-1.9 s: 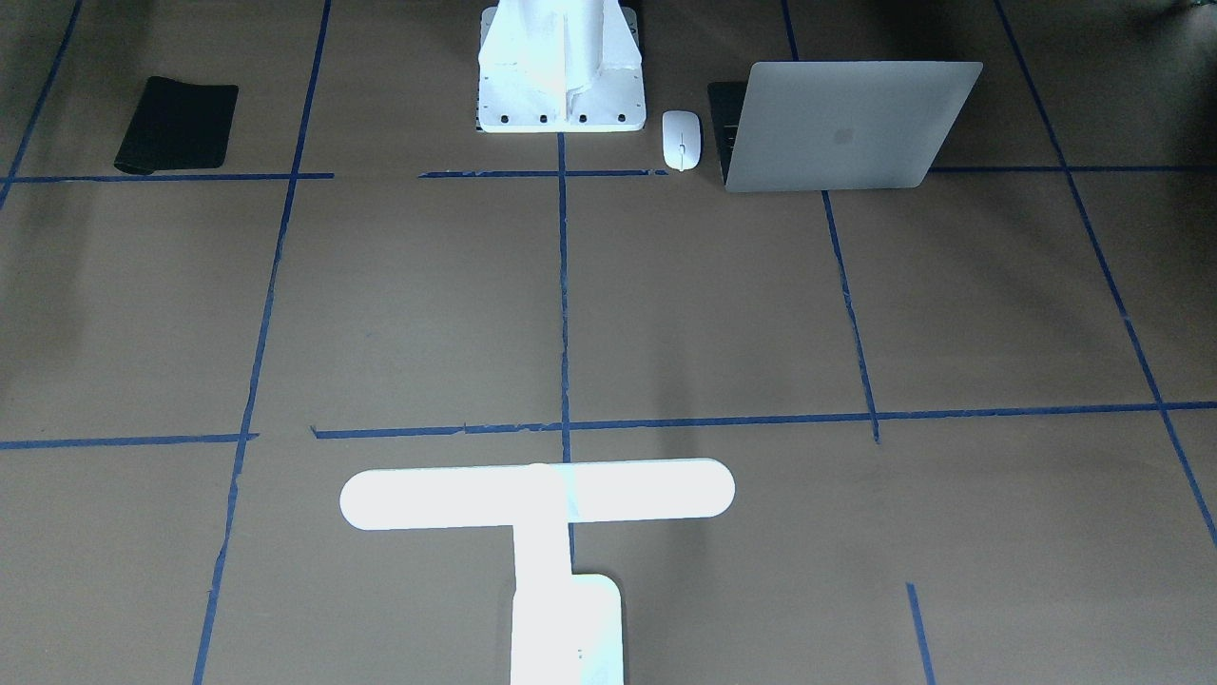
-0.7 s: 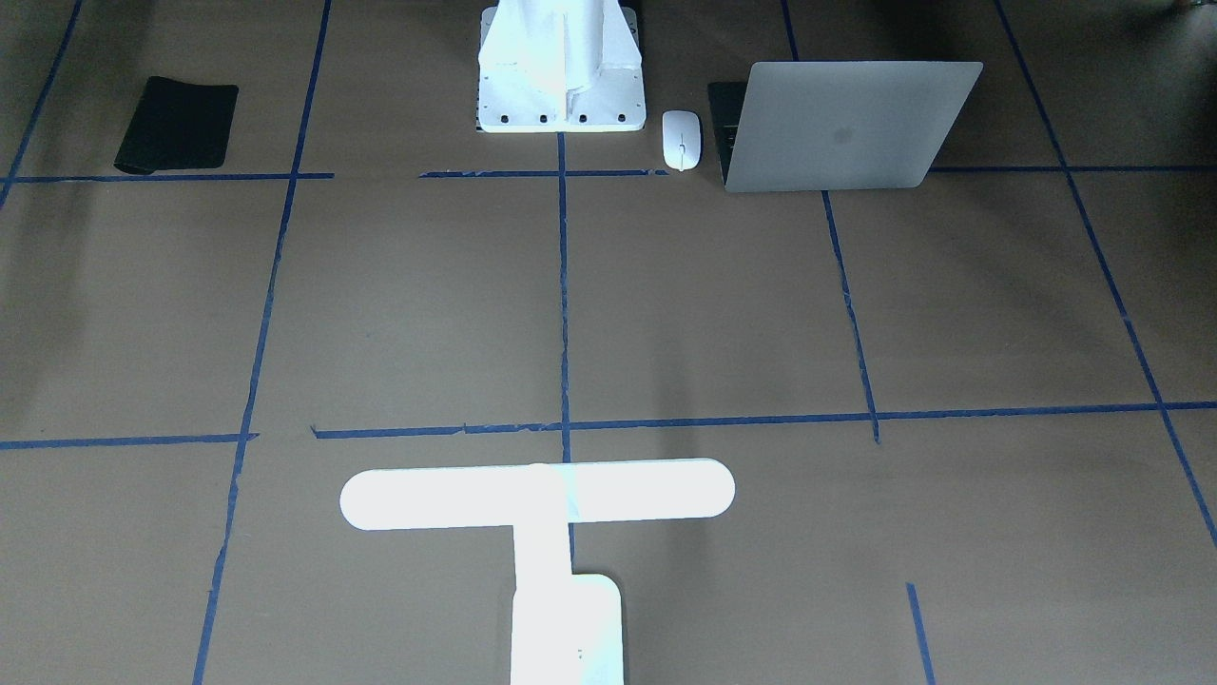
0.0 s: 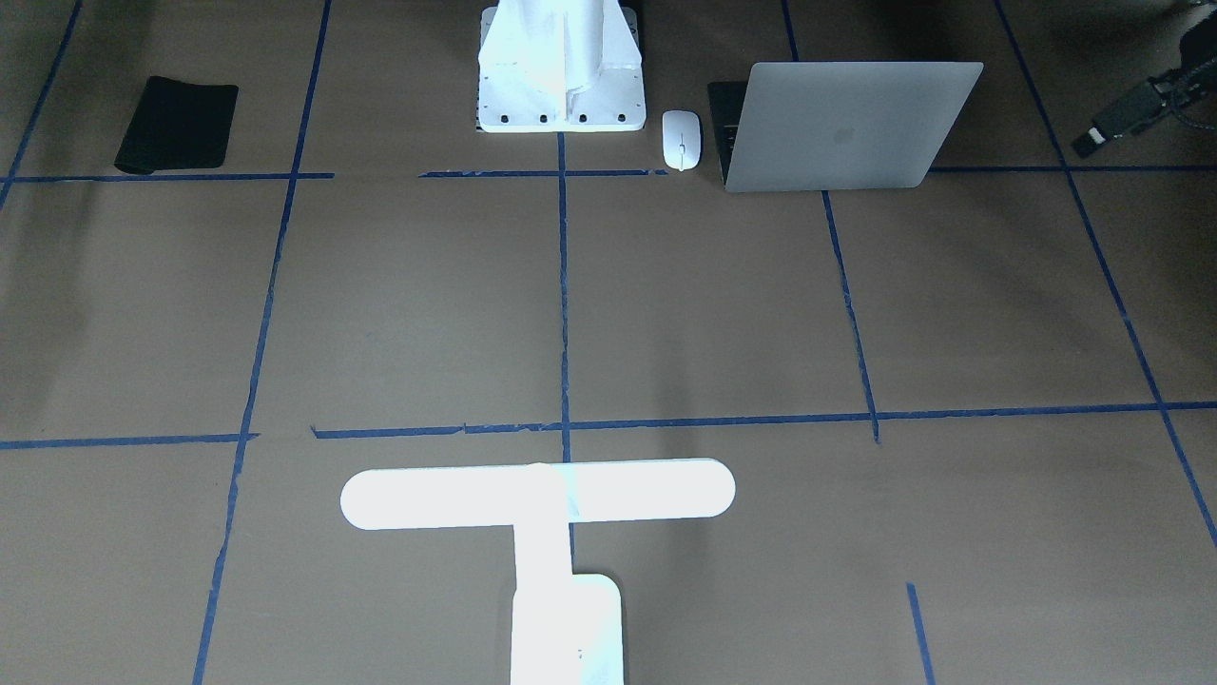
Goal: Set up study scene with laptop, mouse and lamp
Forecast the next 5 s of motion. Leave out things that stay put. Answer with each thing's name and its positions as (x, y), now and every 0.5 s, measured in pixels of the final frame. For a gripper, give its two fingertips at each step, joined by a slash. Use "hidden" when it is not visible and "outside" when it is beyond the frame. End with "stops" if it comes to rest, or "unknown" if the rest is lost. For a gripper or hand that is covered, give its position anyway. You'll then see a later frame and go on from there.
silver laptop: (837, 126) (837, 126) (837, 126) (837, 126) (837, 126) (843, 126) (866, 128) (875, 147) (833, 226) (779, 298) (684, 341)
robot's left gripper: (1128, 132)/(1079, 152) (984, 44)/(957, 89) (908, 33)/(900, 87) (883, 39)/(883, 93) (867, 35)/(866, 90) (864, 55)/(864, 94) (875, 83)/(875, 88) (934, 95)/(935, 98) (915, 162)/(916, 164) (805, 254)/(806, 256) (688, 299)/(688, 302)

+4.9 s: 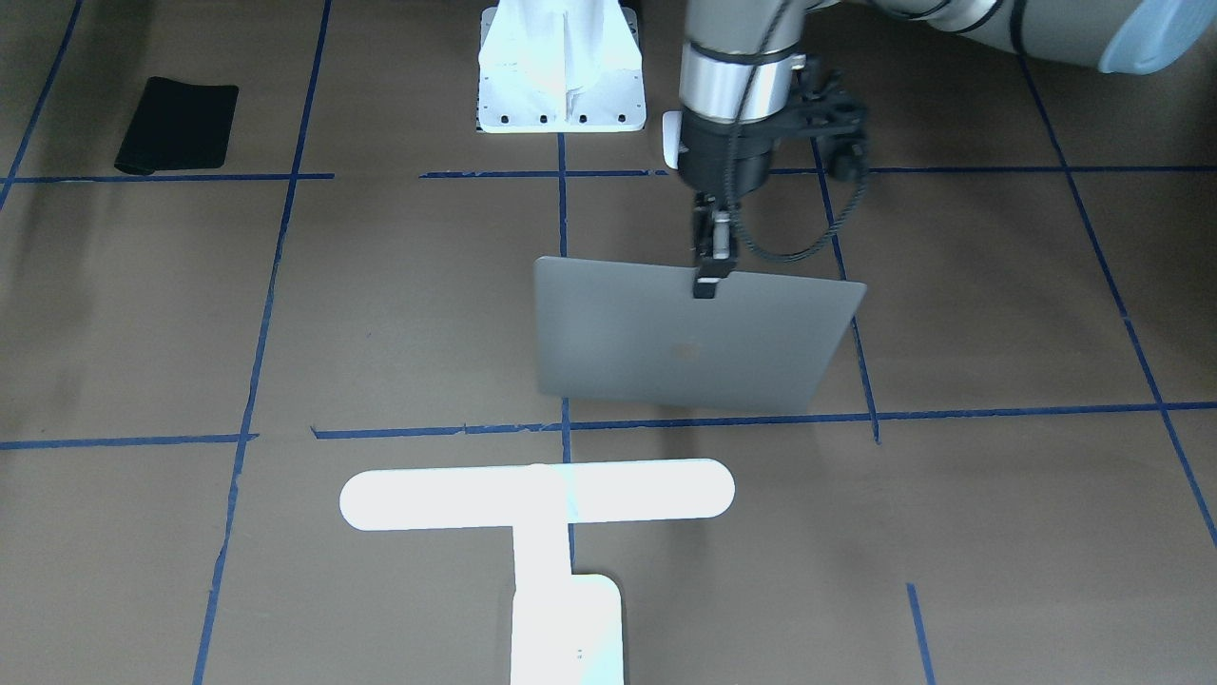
silver laptop: (692, 337) (646, 363) (600, 389) stops
robot's left gripper: (709, 290)/(710, 293) (621, 344)/(621, 347) (606, 357)/(606, 360) (615, 360)/(616, 364) (624, 354)/(628, 372) (660, 276)/(662, 330) (747, 190)/(730, 235) (770, 186)/(751, 231) (774, 187)/(756, 232) stops
robot's right gripper: outside outside outside outside outside (38, 255)/outside (174, 239)/(112, 244) (159, 182)/(97, 183) (144, 163)/(95, 162) (152, 144)/(98, 143) (156, 142)/(103, 141)

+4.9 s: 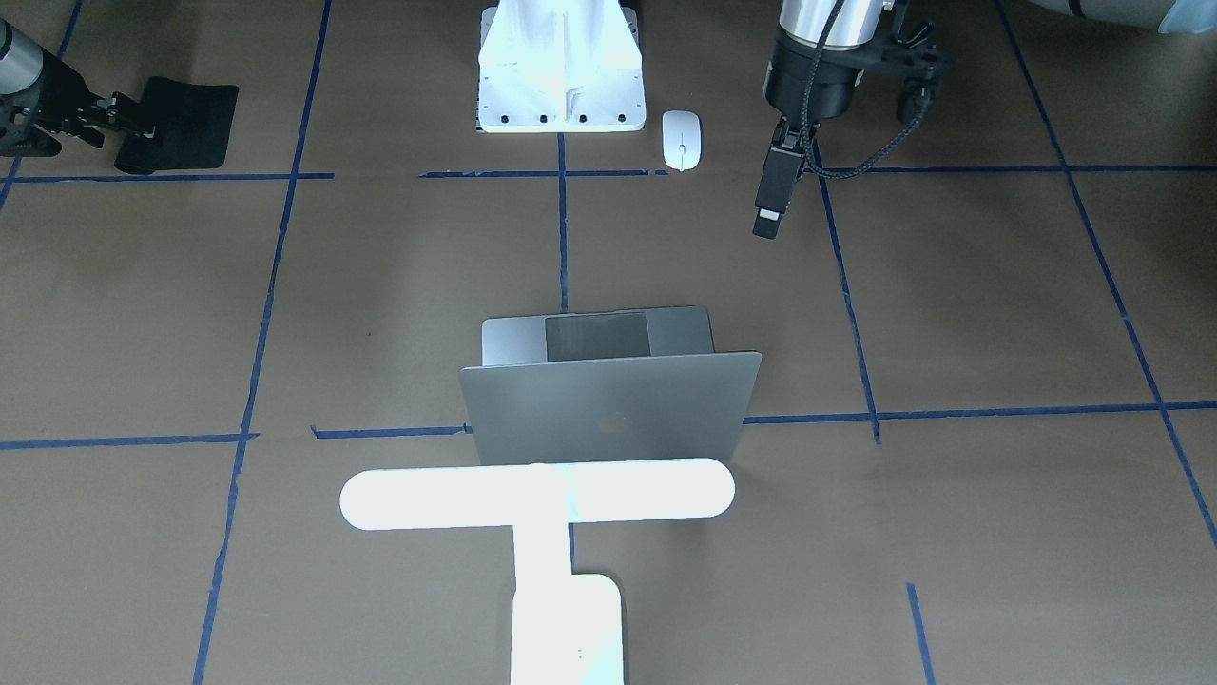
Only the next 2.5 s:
black mouse pad: (179, 126) (179, 126) (181, 124) (189, 117) (219, 136) (310, 221)
robot's left gripper: (782, 190)/(765, 235) (783, 189)/(765, 234) (789, 185)/(773, 229) (801, 177)/(786, 220) stops
robot's right gripper: (156, 142)/(102, 141) (152, 144)/(107, 143) (137, 147)/(123, 146) (138, 139)/(137, 139) (166, 138)/(166, 138) (261, 225)/(261, 225)

